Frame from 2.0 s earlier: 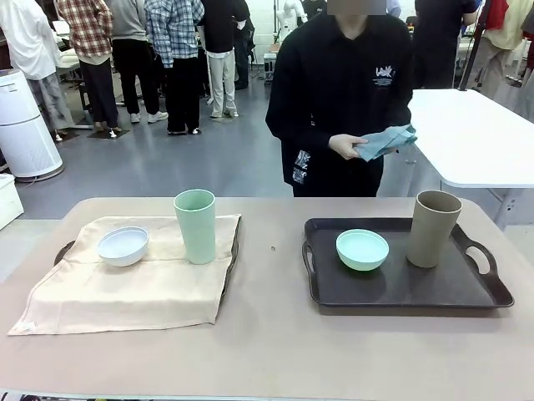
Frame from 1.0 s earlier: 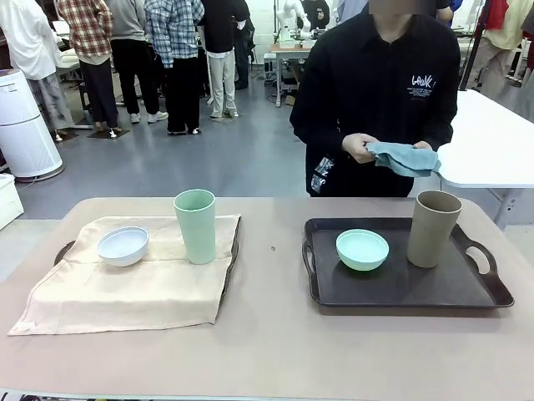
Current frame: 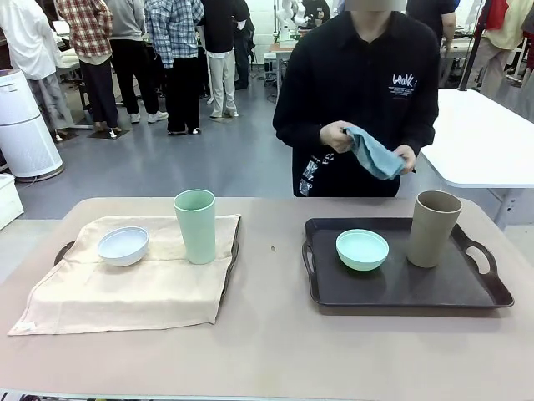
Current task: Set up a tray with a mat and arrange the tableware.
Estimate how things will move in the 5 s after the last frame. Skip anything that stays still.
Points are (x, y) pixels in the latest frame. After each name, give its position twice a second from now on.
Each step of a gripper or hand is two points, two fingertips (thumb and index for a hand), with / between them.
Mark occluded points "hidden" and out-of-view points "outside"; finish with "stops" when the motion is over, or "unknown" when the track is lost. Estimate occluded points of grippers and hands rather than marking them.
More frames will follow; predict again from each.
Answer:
blue cloth mat: (374, 154) (379, 148) (382, 151) (380, 145) (375, 150) (370, 157) (367, 157) (364, 160) (357, 162) (363, 157) (373, 158)
hand on the left: (352, 126)/(351, 140) (379, 120)/(374, 130) (394, 121)/(388, 128) (378, 120)/(373, 134) (373, 124)/(368, 146) (370, 127)/(369, 145) (367, 127)/(368, 143) (365, 127)/(366, 141) (361, 126)/(361, 135) (350, 126)/(349, 136) (337, 129)/(336, 139)
hand on the right: (395, 153)/(396, 168) (396, 126)/(394, 139) (402, 122)/(398, 134) (389, 126)/(389, 140) (384, 135)/(383, 148) (377, 128)/(381, 142) (376, 127)/(378, 138) (370, 126)/(374, 133) (369, 124)/(374, 132) (379, 122)/(383, 128) (402, 124)/(411, 131)
robot's left gripper: outside (1, 88)/(6, 133) (79, 82)/(64, 113) (60, 86)/(48, 117) (182, 93)/(158, 110) (183, 92)/(159, 110) (321, 160)/(283, 161) (324, 156)/(285, 158) (336, 180)/(296, 182) (355, 199)/(315, 201) (354, 201)/(315, 203)
robot's right gripper: outside outside outside outside outside outside outside outside outside (511, 173)/(532, 195) (493, 184)/(511, 205)

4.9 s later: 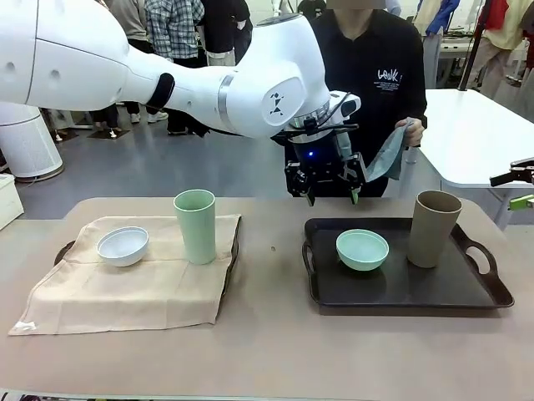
mint green bowl: (362, 250) (362, 250) (362, 250) (362, 250) (362, 250) (362, 250) (362, 250) (362, 250) (362, 250) (363, 246) (380, 211)
tall brown cup: (432, 228) (432, 228) (432, 228) (432, 228) (429, 230) (426, 231) (422, 231) (417, 230) (416, 230) (420, 229) (454, 199)
blue cloth mat: (371, 159) (380, 154) (373, 152) (367, 150) (364, 147) (361, 144) (356, 146) (351, 149) (350, 153) (352, 159) (358, 161)
hand on the left: (340, 128)/(340, 138) (321, 134)/(320, 144) (324, 107)/(323, 117) (330, 87)/(329, 97) (348, 94)/(344, 103) (365, 101)/(360, 109) (364, 100)/(358, 108) (364, 100)/(355, 107) (364, 109)/(355, 114) (358, 119)/(350, 126) (337, 129)/(330, 137)
hand on the right: (397, 124)/(406, 131) (420, 124)/(431, 131) (417, 138)/(425, 147) (411, 145)/(416, 155) (391, 121)/(395, 129) (371, 97)/(374, 103) (367, 99)/(368, 107) (363, 102)/(363, 111) (367, 106)/(360, 116) (370, 119)/(362, 129) (408, 124)/(403, 134)
robot's left gripper: (354, 202)/(315, 203) (349, 212)/(311, 213) (353, 230)/(315, 230) (351, 231)/(313, 232) (350, 237)/(314, 237) (350, 242)/(314, 242) (344, 242)/(309, 243) (339, 250)/(333, 250) (342, 251)/(339, 252) (341, 250)/(339, 250) (349, 227)/(347, 227)
robot's right gripper: (492, 185)/(510, 205) (470, 196)/(485, 215) (451, 212)/(464, 229) (439, 220)/(456, 236) (432, 227)/(452, 242) (417, 231)/(435, 246) (405, 234)/(422, 248) (405, 242)/(409, 245) (405, 239)/(414, 247) (407, 237)/(419, 247) (442, 198)/(461, 215)

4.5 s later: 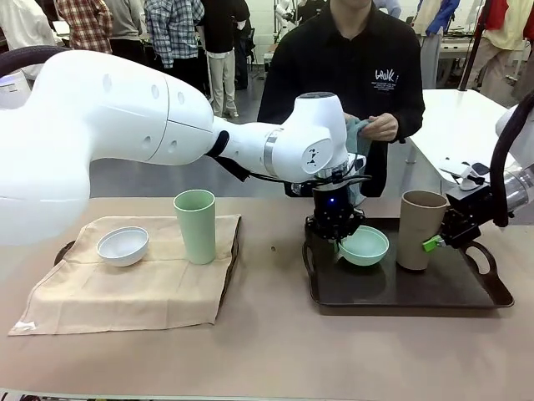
mint green bowl: (363, 246) (380, 211) (398, 176) (403, 165) (400, 170) (400, 170) (400, 170) (400, 170) (400, 170) (400, 170) (378, 213)
tall brown cup: (420, 229) (454, 199) (489, 169) (503, 158) (502, 160) (502, 160) (502, 160) (502, 160) (502, 160) (502, 160) (466, 203)
blue cloth mat: (352, 159) (358, 161) (365, 164) (380, 192) (399, 239) (407, 279) (409, 284) (408, 281) stops
hand on the left: (358, 119)/(350, 126) (337, 129)/(330, 137) (317, 138)/(309, 147) (313, 183)/(312, 196) (320, 250)/(327, 265) (320, 270)/(311, 294) (295, 231)/(290, 247) (299, 210)/(295, 221) (311, 192)/(307, 198) (335, 179)/(330, 182) (334, 174)/(329, 178)
hand on the right: (370, 119)/(362, 129) (408, 124)/(403, 134) (446, 129)/(444, 139) (482, 178)/(485, 190) (512, 248)/(521, 265) (521, 276)/(532, 283) (477, 229)/(491, 248) (456, 205)/(466, 216) (424, 183)/(429, 189) (390, 171)/(392, 179) (380, 175)/(384, 180)
robot's left gripper: (341, 250)/(339, 250) (349, 227)/(347, 227) (372, 169)/(370, 169) (370, 174)/(368, 174) (370, 174)/(368, 174) (370, 174)/(368, 174) (370, 174)/(368, 174) (370, 174)/(368, 174) (370, 174)/(368, 174) (370, 174)/(368, 174) (349, 218)/(347, 218)
robot's right gripper: (407, 237)/(419, 247) (442, 198)/(461, 215) (485, 163)/(506, 186) (483, 167)/(505, 189) (484, 166)/(505, 189) (484, 166)/(506, 189) (484, 166)/(506, 189) (484, 166)/(506, 189) (484, 166)/(506, 189) (484, 166)/(506, 189) (443, 210)/(466, 230)

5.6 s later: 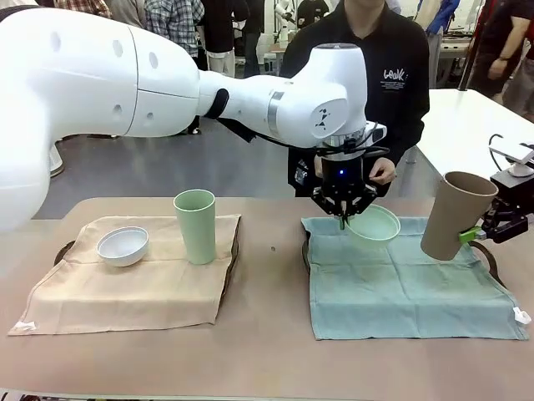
mint green bowl: (372, 226) (365, 243) (365, 245) (364, 250) stops
tall brown cup: (456, 215) (443, 221) (437, 231) (436, 236) stops
hand on the left: (328, 172)/(325, 177) (317, 178)/(314, 183) (313, 181)/(308, 186) (311, 183)/(306, 188) (312, 183)/(307, 187) (311, 182)/(306, 186) (310, 181)/(305, 186) (308, 181)/(303, 185) (304, 180)/(300, 184) (295, 180)/(291, 184) (293, 182)/(289, 187)
hand on the right: (370, 175)/(375, 180) (358, 182)/(362, 185) (363, 190)/(368, 194) (366, 194)/(371, 198) (366, 194)/(371, 198) (366, 193)/(371, 198) (367, 194)/(372, 198) (366, 194)/(371, 197) (363, 194)/(369, 197) (357, 194)/(363, 197) (357, 195)/(362, 198)
robot's left gripper: (347, 228)/(345, 228) (340, 248)/(338, 247) (342, 243)/(341, 243) (346, 250)/(334, 250) (356, 245)/(336, 245) (368, 225)/(334, 228) (350, 178)/(311, 181) (283, 138)/(242, 132) (301, 154)/(262, 150) (301, 149)/(262, 146) (222, 91)/(194, 111)
robot's right gripper: (436, 219)/(458, 239) (424, 225)/(443, 246) (419, 237)/(438, 258) (419, 237)/(438, 259) (428, 232)/(446, 254) (462, 232)/(475, 246) (491, 198)/(491, 199) outside/(517, 158) outside/(518, 165) outside/(516, 164) outside

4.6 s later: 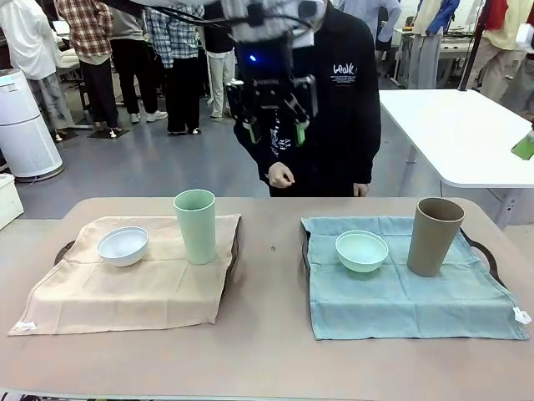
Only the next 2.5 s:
hand on the left: (293, 180)/(289, 185) (293, 183)/(289, 187) (293, 185)/(289, 189) (293, 187)/(289, 191) (296, 188)/(292, 192) (300, 189)/(295, 193)
robot's left gripper: (299, 144)/(259, 142) (193, 89)/(171, 115) (124, 95)/(114, 129) (128, 93)/(118, 127) outside outside
robot's right gripper: outside/(518, 159) outside outside outside outside outside

